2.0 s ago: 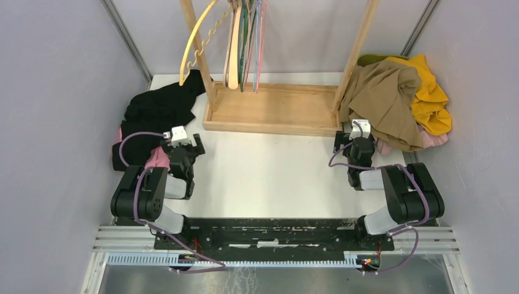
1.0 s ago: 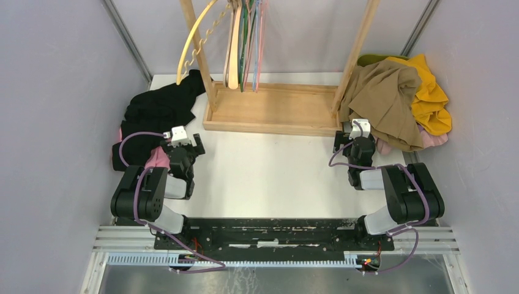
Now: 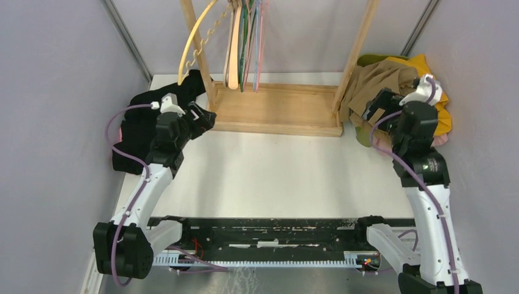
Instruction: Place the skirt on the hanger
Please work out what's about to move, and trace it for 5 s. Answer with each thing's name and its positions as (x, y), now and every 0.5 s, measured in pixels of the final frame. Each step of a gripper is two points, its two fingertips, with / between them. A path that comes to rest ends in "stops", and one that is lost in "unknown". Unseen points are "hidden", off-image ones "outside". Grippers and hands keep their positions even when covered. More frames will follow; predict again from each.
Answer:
brown pleated skirt: (381, 102) (379, 103) (379, 104) (377, 104) (360, 121) (330, 164) (311, 183) (308, 185) (310, 185) (309, 185) (305, 185)
robot's left gripper: (199, 124)/(215, 114) (214, 138)/(230, 129) (227, 140)/(245, 135) (227, 144)/(245, 139) (225, 142)/(242, 138) (228, 145)/(246, 143) (225, 150)/(244, 147) (270, 146)/(290, 148) (300, 165)/(320, 171) (305, 168)/(312, 170) (292, 174)/(293, 174)
robot's right gripper: (370, 102)/(396, 112) (376, 86)/(399, 96) (379, 83)/(398, 94) (385, 88)/(385, 88) (358, 118)/(358, 118) (300, 160)/(300, 160) (264, 185)/(275, 179) (321, 143)/(334, 144) (345, 153)/(357, 156) (343, 157)/(354, 161) (341, 156)/(352, 160)

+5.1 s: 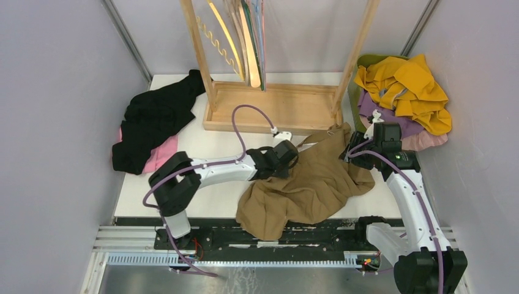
brown pleated skirt: (304, 184) (295, 181) stops
pink wire hanger: (263, 41) (269, 41) (268, 41) (266, 41) (267, 41) (269, 41) (271, 41) (273, 40) (276, 38) (283, 37) (302, 74)
robot's left gripper: (283, 170)/(284, 170) (255, 158)/(257, 158) (244, 157)/(254, 156) (237, 162)/(258, 160) (237, 179)/(257, 180) (234, 179)/(255, 180) stops
robot's right gripper: (340, 157)/(351, 160) (332, 158)/(340, 161) (320, 117)/(325, 118) (296, 51)/(303, 51) (279, 33)/(288, 33) (261, 43)/(270, 43) (268, 43)/(275, 43) (269, 45)/(274, 45) (272, 46)/(272, 46) (277, 35)/(277, 35) (291, 71)/(291, 71)

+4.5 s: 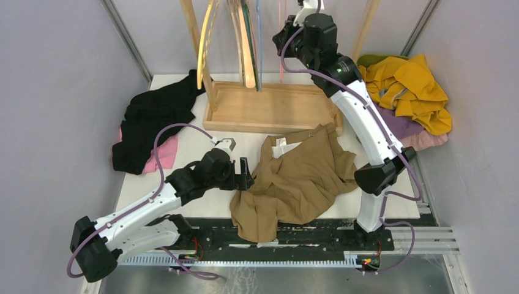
pink wire hanger: (282, 34) (301, 71) (311, 125) (309, 177) (303, 186) (299, 188) (294, 188) (288, 188) (289, 184) (290, 179) (291, 178)
robot's left gripper: (232, 180)/(252, 181) (232, 180)/(253, 181) (237, 176)/(256, 177) (243, 163)/(262, 167) (257, 157)/(271, 169) (265, 167)/(280, 183) (266, 176)/(267, 177) (264, 177)/(265, 178) (265, 174)/(266, 175) (269, 174)/(269, 174) (271, 174)/(271, 174)
robot's right gripper: (276, 37)/(276, 37) (288, 65)/(288, 65) (311, 146)/(311, 146) (318, 194)/(318, 194) (311, 202)/(311, 202) (304, 197)/(304, 197) (302, 193)/(302, 193) (299, 186)/(303, 183) (294, 173)/(299, 170) (285, 164)/(291, 162) (281, 161)/(285, 159)

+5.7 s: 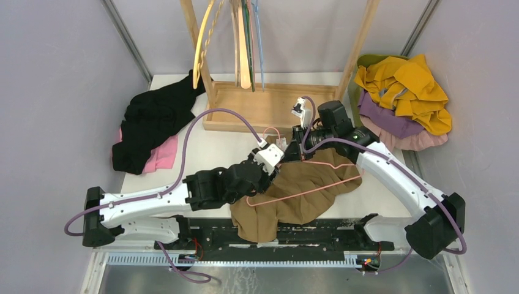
brown pleated skirt: (293, 180) (293, 180) (293, 180) (282, 182) (279, 182) (278, 182) (276, 181) (274, 181) stops
pink wire hanger: (295, 176) (335, 161) (345, 166) (340, 166) (326, 156) (311, 145) (303, 153) (298, 167) (296, 165) (293, 156) (295, 156)
robot's left gripper: (266, 164)/(275, 173) (257, 152)/(273, 160) (264, 162)/(280, 167) (253, 174)/(253, 174) (248, 171)/(248, 171) (250, 170)/(250, 170) (246, 160)/(250, 161) (239, 155)/(247, 155) (248, 158)/(262, 158) (241, 162)/(252, 162) (238, 167)/(240, 167)
robot's right gripper: (280, 160)/(280, 160) (323, 138)/(323, 138) (337, 142)/(337, 142) (329, 145)/(329, 145) (313, 134)/(313, 134) (301, 122)/(301, 122) (291, 137)/(291, 137) (287, 154)/(287, 154) (287, 150)/(287, 150) (281, 137)/(281, 137) (283, 139)/(283, 139)

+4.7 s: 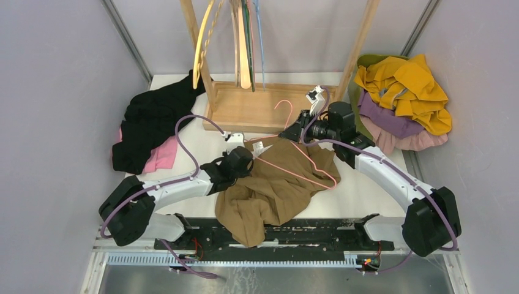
brown pleated skirt: (273, 182) (271, 182) (268, 180) (264, 172) (258, 168) (255, 172) stops
pink wire hanger: (291, 152) (299, 160) (310, 164) (326, 155) (326, 153) (316, 159) (309, 159) (307, 158) (305, 157) (304, 157) (311, 159)
robot's left gripper: (241, 165)/(245, 165) (234, 168)/(235, 168) (234, 155)/(236, 155) (242, 121)/(243, 120) (236, 155)/(238, 155) (232, 159)/(234, 159) (232, 160)/(234, 160) (232, 160)/(234, 160) (232, 160)/(234, 160) (233, 161)/(234, 161) (239, 156)/(241, 156)
robot's right gripper: (280, 134)/(280, 134) (289, 144)/(289, 144) (303, 146)/(303, 146) (323, 136)/(323, 136) (319, 131)/(319, 131) (309, 143)/(309, 143) (301, 143)/(301, 143) (298, 147)/(298, 147) (296, 142)/(296, 142) (297, 140)/(297, 140) (304, 143)/(304, 143)

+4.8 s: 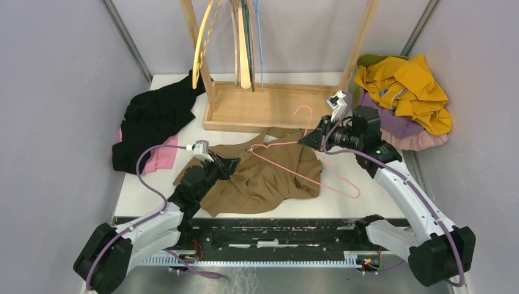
pink wire hanger: (307, 157) (315, 162) (313, 162) (309, 159) (307, 162) (303, 165) (293, 156) (287, 153) (282, 151) (276, 152) (271, 153)
robot's left gripper: (237, 158)/(239, 158) (242, 155)/(244, 155) (247, 154)/(249, 154) (248, 154)/(250, 154) (248, 154)/(250, 154) (247, 156)/(249, 156) (248, 155)/(251, 155) (245, 154)/(248, 154) (227, 142)/(231, 142) (223, 139)/(229, 138) (217, 138)/(222, 136)
robot's right gripper: (299, 141)/(299, 141) (307, 146)/(307, 146) (304, 147)/(304, 147) (301, 142)/(301, 142) (298, 145)/(298, 145) (295, 148)/(295, 148) (290, 140)/(290, 140) (283, 138)/(283, 138) (281, 136)/(281, 136) (272, 137)/(272, 137) (268, 141)/(268, 141)

